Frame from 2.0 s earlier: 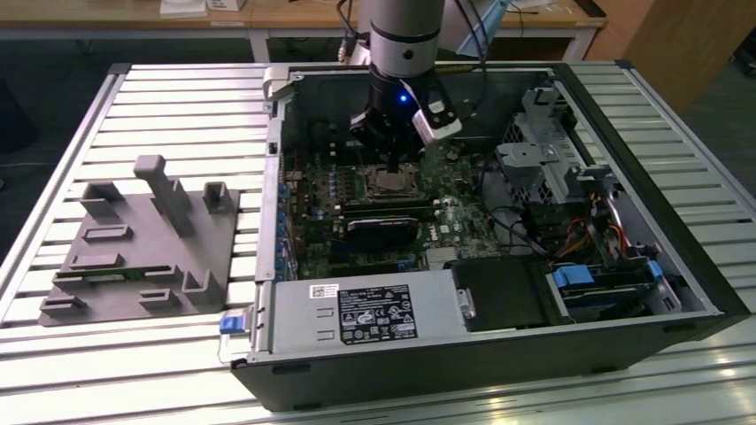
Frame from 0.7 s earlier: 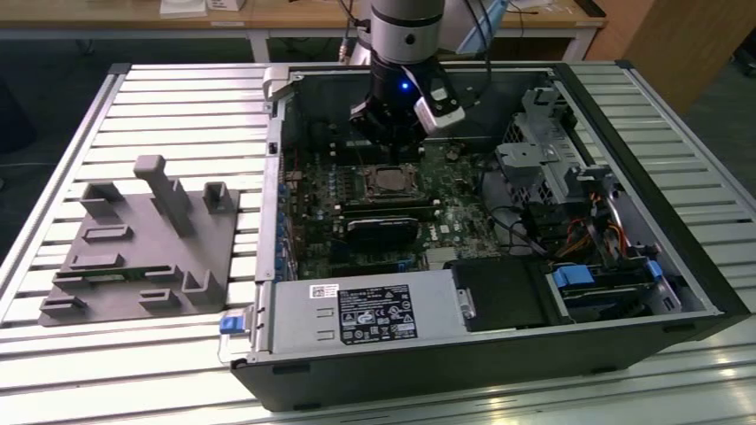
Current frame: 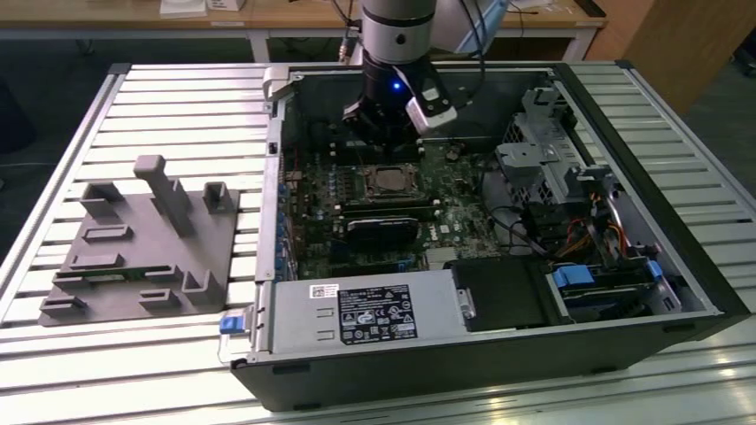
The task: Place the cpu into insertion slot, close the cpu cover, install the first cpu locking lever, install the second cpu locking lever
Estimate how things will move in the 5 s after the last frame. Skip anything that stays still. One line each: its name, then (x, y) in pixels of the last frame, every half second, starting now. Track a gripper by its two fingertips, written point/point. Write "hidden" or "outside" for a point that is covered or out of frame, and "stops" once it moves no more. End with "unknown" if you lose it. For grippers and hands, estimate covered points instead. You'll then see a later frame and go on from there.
gripper: (388, 168)/(388, 168) (380, 168)/(379, 168) (369, 169)/(369, 169) (361, 169)/(360, 169) (354, 168)/(353, 168) (352, 161)/(351, 161) (350, 154)/(349, 154) (348, 149)/(348, 149) (350, 149)/(350, 149) (358, 148)/(358, 148) (367, 148)/(367, 148)

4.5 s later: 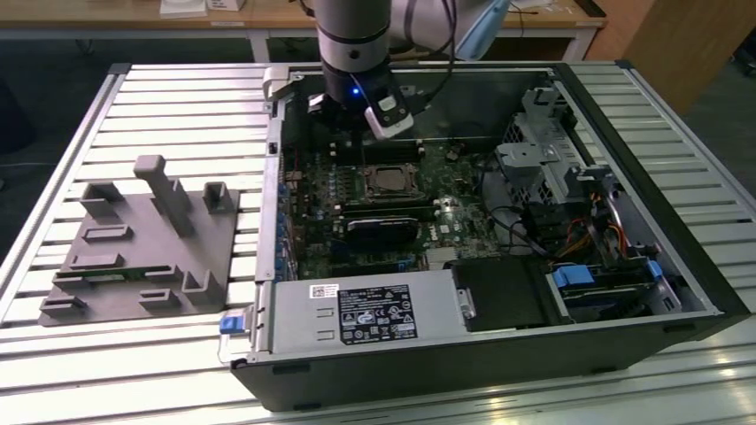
first metal cpu locking lever: (363, 153) (368, 154) (374, 155) (379, 156) stops
gripper: (358, 148)/(358, 148) (367, 148)/(367, 148) (376, 147)/(376, 147) (379, 148)/(379, 148) (380, 150)/(380, 150) (381, 150)/(380, 150) (383, 152)/(382, 152) (385, 154)/(384, 154) (385, 158)/(385, 158) (385, 161)/(385, 161) (390, 162)/(390, 162)

